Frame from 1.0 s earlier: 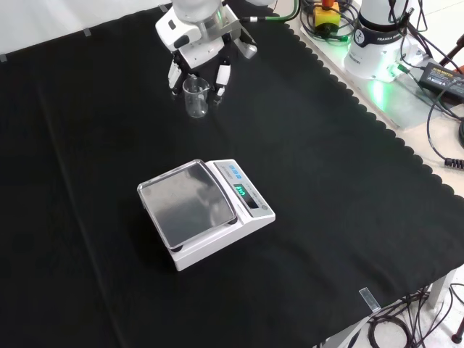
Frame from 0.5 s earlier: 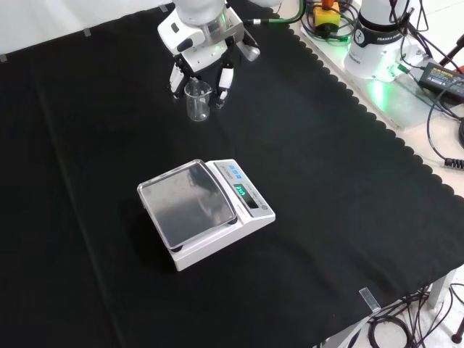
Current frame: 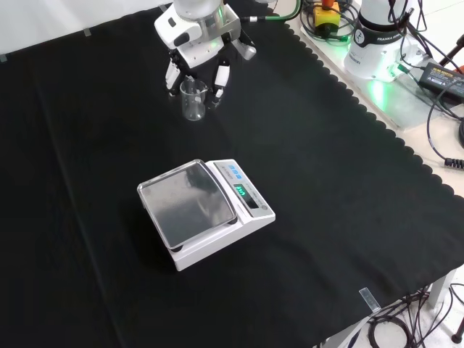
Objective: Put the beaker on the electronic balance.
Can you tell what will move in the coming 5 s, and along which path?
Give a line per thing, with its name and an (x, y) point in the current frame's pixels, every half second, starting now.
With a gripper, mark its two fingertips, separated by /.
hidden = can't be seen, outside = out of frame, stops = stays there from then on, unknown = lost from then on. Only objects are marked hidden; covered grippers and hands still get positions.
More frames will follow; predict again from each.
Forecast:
clear glass beaker: (194, 99) (182, 108) (173, 130) (173, 153) (176, 168) (178, 176) (179, 185) (180, 191) stops
robot gripper: (173, 96)/(213, 106) (160, 106)/(202, 115) (152, 131)/(194, 136) (154, 156)/(194, 158) (159, 172)/(194, 172) (161, 182)/(195, 181) (162, 192)/(196, 189) (164, 200)/(197, 196) stops

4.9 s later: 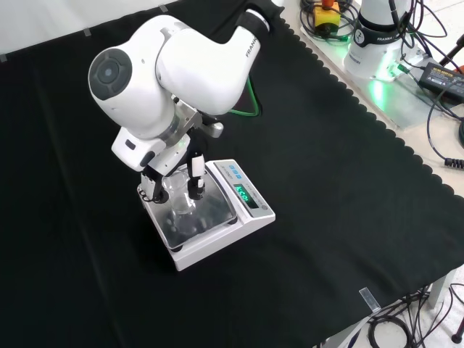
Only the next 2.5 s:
robot gripper: (162, 199)/(196, 196) (162, 202)/(197, 199) (158, 208)/(204, 202) (146, 213)/(204, 204) (147, 189)/(205, 183) (148, 174)/(205, 170)

